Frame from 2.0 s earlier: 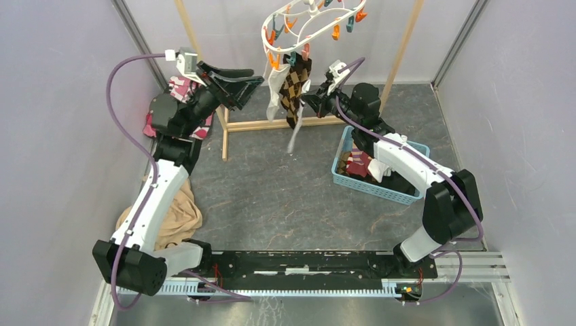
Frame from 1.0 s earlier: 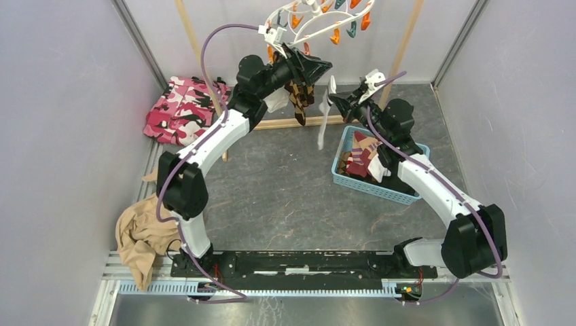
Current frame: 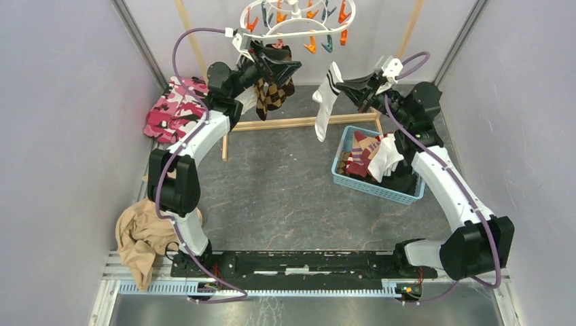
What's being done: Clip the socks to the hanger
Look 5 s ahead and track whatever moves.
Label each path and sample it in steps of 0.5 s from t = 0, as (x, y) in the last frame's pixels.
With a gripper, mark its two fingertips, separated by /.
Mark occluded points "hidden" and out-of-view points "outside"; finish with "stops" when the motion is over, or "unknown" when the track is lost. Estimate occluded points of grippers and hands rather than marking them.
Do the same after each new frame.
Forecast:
white sock with black stripes: (325, 100) (311, 96) (303, 96) (299, 97) stops
round white clip hanger: (298, 18) (308, 18) (310, 19) (307, 22) stops
brown argyle sock: (274, 85) (288, 83) (292, 84) (288, 86) (284, 93) stops
plain white sock: (249, 83) (278, 82) (282, 84) (272, 92) (263, 88) stops
robot's left gripper: (289, 52)/(300, 62) (293, 59)/(299, 77) (298, 63)/(299, 81) (298, 70)/(298, 79) (299, 75)/(298, 81) (298, 77)/(298, 77) stops
robot's right gripper: (338, 83)/(338, 83) (320, 79)/(320, 79) (309, 80)/(309, 80) (307, 75)/(307, 75) (308, 73)/(308, 73) (308, 73)/(308, 72) (313, 72)/(322, 54) (316, 58)/(328, 42) (310, 45)/(322, 30) (311, 38)/(315, 33) (310, 38)/(314, 34)

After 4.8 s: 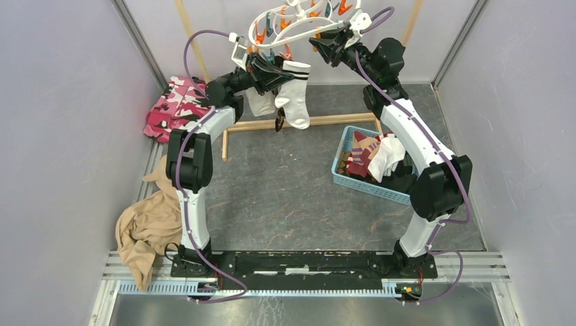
white sock with black stripes: (294, 95) (299, 104) (303, 107) (301, 105) (297, 100) (299, 93) (303, 89) (305, 86) (307, 85) (310, 83) (312, 82)
brown argyle sock: (281, 94) (283, 93) (287, 92) (287, 90) (285, 88) (285, 87) (287, 85) (289, 83) stops
plain white sock: (261, 86) (261, 86) (261, 87) (261, 86) (260, 84) (262, 83) (263, 80) (264, 78) (265, 75) stops
robot's left gripper: (293, 74)/(293, 74) (299, 86)/(299, 86) (311, 89)/(311, 89) (306, 88)/(306, 88) (296, 84)/(296, 84) (296, 75)/(296, 75) (302, 74)/(302, 74) (307, 71)/(307, 71) (306, 69)/(306, 69) (311, 69)/(311, 69) (314, 64)/(314, 64)

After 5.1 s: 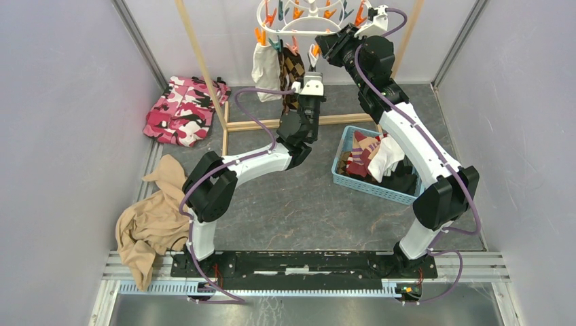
white sock with black stripes: (312, 81) (315, 81) (318, 81) (327, 83) (339, 92) (332, 90) (341, 83) (343, 83) (344, 83) (356, 75) (357, 81)
round white clip hanger: (311, 16) (314, 17) (317, 18) (326, 20) (339, 26) (338, 26) (344, 18) (349, 19) (352, 18) stops
brown argyle sock: (291, 81) (294, 81) (297, 81) (299, 83) (309, 84) (307, 85) (317, 80) (313, 82) (317, 80) (325, 81) (326, 88)
plain white sock: (265, 72) (269, 74) (272, 76) (274, 77) (284, 73) (282, 72) (295, 69) (290, 71) (299, 65) (302, 71) (300, 80)
robot's left gripper: (314, 64)/(314, 64) (314, 65)/(314, 65) (309, 66)/(319, 67) (307, 80)/(324, 83) (294, 90)/(312, 98) (290, 100)/(307, 108) (287, 102)/(306, 111) (287, 102)/(305, 111) (277, 103)/(297, 112) (266, 101)/(287, 111) (260, 99)/(282, 111)
robot's right gripper: (320, 37)/(323, 39) (317, 36)/(325, 40) (314, 39)/(328, 44) (320, 44)/(337, 49) (324, 56)/(346, 59) (325, 59)/(342, 62) (332, 38)/(355, 43) (334, 50)/(355, 55) (341, 39)/(356, 50) (347, 35)/(362, 51) (347, 48)/(370, 53)

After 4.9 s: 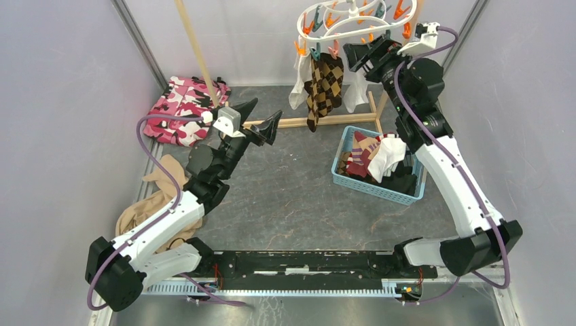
white sock with black stripes: (356, 83) (364, 70) (367, 64) (366, 60) (365, 55) (366, 56) (367, 58) (368, 60) (368, 62) (368, 65) (367, 67)
white sock with black stripes: (385, 158) (385, 158) (385, 158) (385, 158) (385, 158) (387, 156) (389, 154) (391, 119) (383, 98) (349, 118) (324, 134)
round white clip hanger: (356, 20) (351, 21) (346, 22) (343, 22) (341, 23) (341, 23) (343, 23) (345, 22) (347, 21) (349, 20) (352, 20)
brown argyle sock: (325, 88) (331, 90) (335, 92) (338, 91) (342, 91) (341, 91) (339, 91) (337, 89) (334, 89) stops
plain white sock: (300, 80) (305, 83) (309, 86) (312, 89) (315, 92) (313, 90) (310, 88) (310, 84) (308, 83) stops
robot's left gripper: (259, 99)/(281, 110) (264, 103)/(286, 117) (263, 107)/(285, 120) (262, 112)/(283, 125) (263, 113)/(283, 126) (266, 115)/(285, 128) (268, 117)/(287, 131) (273, 117)/(290, 131) (281, 118)/(295, 132) (287, 117)/(298, 128) (291, 121)/(290, 111)
robot's right gripper: (347, 45)/(369, 52) (353, 66)/(381, 62) (378, 97)/(408, 98) (386, 144)/(406, 151) (399, 142)/(412, 149) (396, 139)/(404, 144) (405, 134)/(405, 134) (409, 119)/(409, 119) (400, 82)/(400, 82) (350, 99)/(350, 99) (324, 111)/(324, 111)

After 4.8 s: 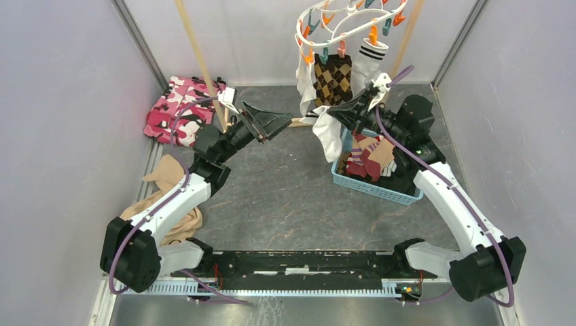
white sock with black stripes: (367, 67) (366, 68) (366, 70) (364, 71) (361, 73) (359, 75) (356, 77) (357, 77) (358, 77) stops
white sock with black stripes: (327, 131) (318, 139) (309, 146) (299, 149) (286, 149) (281, 164) (280, 170) (282, 167) (286, 162) (286, 159) (286, 157)
robot's left gripper: (290, 119)/(292, 114) (294, 129)/(292, 113) (294, 129)/(293, 117) (294, 125)/(294, 125) (288, 143)/(288, 143) (279, 153)/(279, 153) (278, 155)/(278, 155) (278, 151)/(278, 151) (276, 144)/(282, 163) (276, 133)/(279, 141) (275, 133)/(280, 144)
robot's right gripper: (329, 109)/(329, 109) (313, 117)/(313, 117) (306, 127)/(306, 127) (304, 132)/(304, 132) (302, 146)/(313, 124) (292, 148)/(301, 128) (286, 155)/(291, 135) (286, 146)/(286, 145) (288, 143)/(288, 143) stops

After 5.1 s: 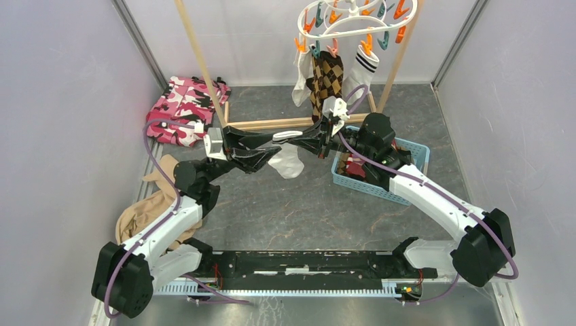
robot's left gripper: (276, 134)/(280, 145) (279, 134)/(283, 143) (280, 133)/(282, 138) (280, 133)/(281, 137) (281, 133)/(281, 134) (281, 133)/(281, 133) (281, 134)/(281, 134) (284, 131)/(284, 131) (287, 127)/(287, 127) stops
robot's right gripper: (289, 139)/(289, 139) (289, 138)/(289, 138) (288, 136)/(288, 136) (288, 135)/(288, 135) (287, 135)/(287, 135) (288, 139)/(293, 119) (362, 84)/(383, 63) (392, 45)/(407, 31) (381, 41)/(393, 29) (381, 36)/(393, 26) (376, 51)/(386, 42)

